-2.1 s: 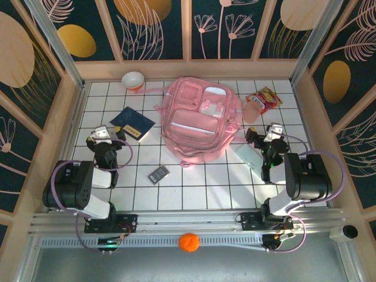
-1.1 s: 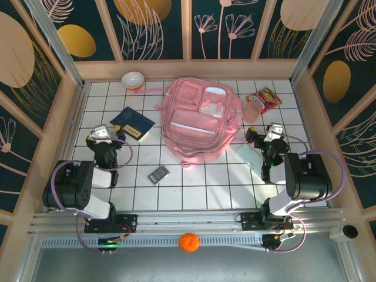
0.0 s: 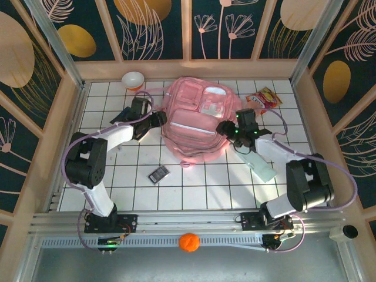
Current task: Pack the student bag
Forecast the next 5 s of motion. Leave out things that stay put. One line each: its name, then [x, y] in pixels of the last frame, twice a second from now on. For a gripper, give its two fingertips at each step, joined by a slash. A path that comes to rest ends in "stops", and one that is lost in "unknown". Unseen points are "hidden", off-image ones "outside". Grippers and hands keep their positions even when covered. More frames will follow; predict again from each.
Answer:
pink backpack: [199, 120] [197, 122] [190, 129] [191, 129] [191, 129] [191, 129] [192, 127] [191, 122] stops
robot's left gripper: [155, 119]/[164, 117] [163, 131]/[164, 130] [154, 143]/[158, 142] [150, 113]/[161, 117] [177, 129]/[180, 139] [187, 136]/[185, 151] [191, 139]/[190, 152] [189, 133]/[189, 133] [182, 114]/[182, 114] [183, 112]/[183, 113] [184, 111]/[184, 111]
robot's right gripper: [219, 130]/[228, 137] [214, 137]/[221, 143] [209, 142]/[218, 148] [221, 128]/[233, 133] [223, 135]/[235, 137] [224, 135]/[236, 136] [224, 135]/[236, 136] [233, 135]/[246, 137] [237, 135]/[247, 130] [231, 133]/[239, 126] [228, 129]/[232, 123]

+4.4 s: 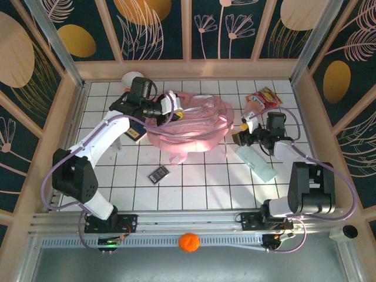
robot's left gripper: [183, 113]/[183, 113] [184, 111]/[184, 111] [182, 108]/[182, 108] [179, 104]/[179, 104] [179, 102]/[179, 102] [184, 109]/[184, 109] [190, 109]/[190, 109] [187, 106]/[187, 106] [188, 106]/[188, 106] [194, 101]/[194, 101] [193, 90]/[193, 90]
robot's right gripper: [232, 134]/[240, 127] [228, 130]/[234, 123] [231, 126]/[231, 126] [230, 124]/[230, 124] [220, 127]/[220, 127] [218, 127]/[218, 127] [214, 131]/[214, 131] [213, 132]/[213, 132] [211, 135]/[211, 135] [203, 134]/[204, 134] [208, 123]/[208, 123]

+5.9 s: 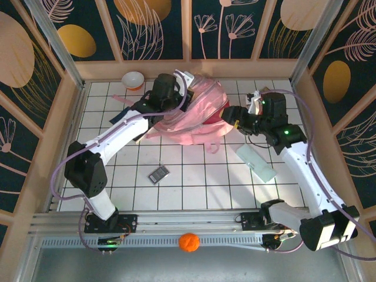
pink backpack: [190, 113] [194, 119] [193, 119] [196, 121] [198, 123] [197, 126] stops
robot's left gripper: [191, 91]/[191, 91] [198, 101]/[198, 102] [197, 101]/[198, 101] [199, 103]/[199, 103] [201, 104]/[201, 104] [180, 84]/[188, 89] [180, 125]/[189, 127] [184, 136]/[193, 137] [187, 137]/[194, 137] [190, 138]/[191, 138] [189, 142]/[194, 141]
robot's right gripper: [220, 115]/[228, 121] [213, 114]/[219, 125] [217, 120]/[223, 130] [216, 119]/[222, 130] [206, 113]/[210, 120] [205, 113]/[206, 114] [201, 110]/[201, 111] [200, 111]/[200, 111] [199, 112]/[199, 112] stops

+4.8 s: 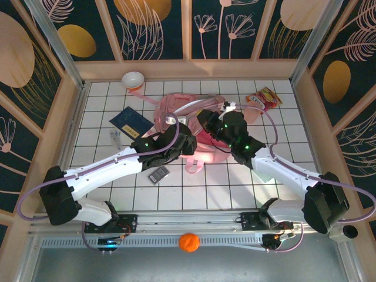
robot's left gripper: [189, 141]/[194, 141] [191, 142]/[191, 142] [196, 141]/[196, 141] [189, 144]/[195, 144] [189, 146]/[198, 148] [194, 144]/[194, 144] [195, 149]/[195, 149] [194, 150]/[194, 150] [192, 150]/[192, 150] [180, 146]/[181, 146] [187, 142]/[197, 144]
robot's right gripper: [197, 114]/[198, 114] [198, 114]/[198, 115] [197, 116]/[197, 117] [198, 117]/[198, 117] [198, 116]/[198, 116] [197, 118]/[197, 118] [196, 120]/[196, 120] [194, 124]/[194, 124] [198, 125]/[198, 125] [201, 123]/[201, 124] [199, 122]/[200, 122]

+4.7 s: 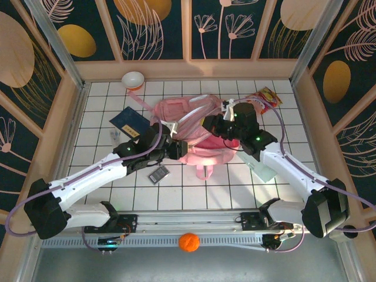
robot's left gripper: [180, 146]/[186, 146] [186, 142]/[197, 145] [181, 146]/[192, 149] [184, 145]/[193, 146] [186, 142]/[187, 142] [192, 149]/[192, 149] [190, 150]/[190, 150] [189, 151]/[191, 151] [188, 152]/[192, 151] [189, 153]/[189, 152] [184, 146]/[193, 146]
robot's right gripper: [201, 123]/[201, 123] [199, 122]/[200, 122] [200, 116]/[200, 116] [200, 115]/[200, 115] [199, 118]/[199, 119] [198, 121]/[199, 121] [197, 123]/[197, 124] [194, 125]/[194, 125] [194, 127]/[194, 127] [195, 129]/[195, 129] [196, 125]/[197, 125]

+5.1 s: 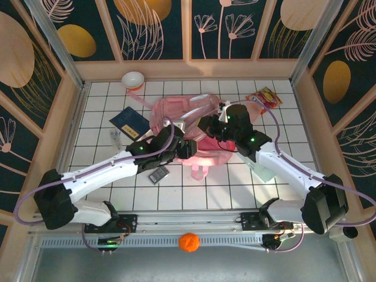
pink backpack: [195, 129] [196, 129] [197, 129] [200, 129] [199, 129] [199, 129] [199, 129] [201, 129] [203, 128] stops
robot's left gripper: [185, 145]/[194, 145] [186, 146]/[189, 146] [187, 149]/[187, 149] [185, 153]/[191, 153] [189, 150]/[197, 150] [189, 151]/[192, 151] [186, 149]/[195, 147] [177, 151]/[178, 150] [169, 144]/[182, 145] [178, 124]/[192, 143] [191, 129]/[191, 129]
robot's right gripper: [197, 124]/[197, 124] [197, 125]/[197, 125] [204, 123]/[204, 123] [204, 120]/[204, 120] [202, 118]/[203, 118] [202, 119]/[203, 119] [201, 119]/[202, 120] [205, 116]/[205, 117] [204, 110]/[204, 110] [202, 118]/[202, 118] [209, 112]/[212, 112]

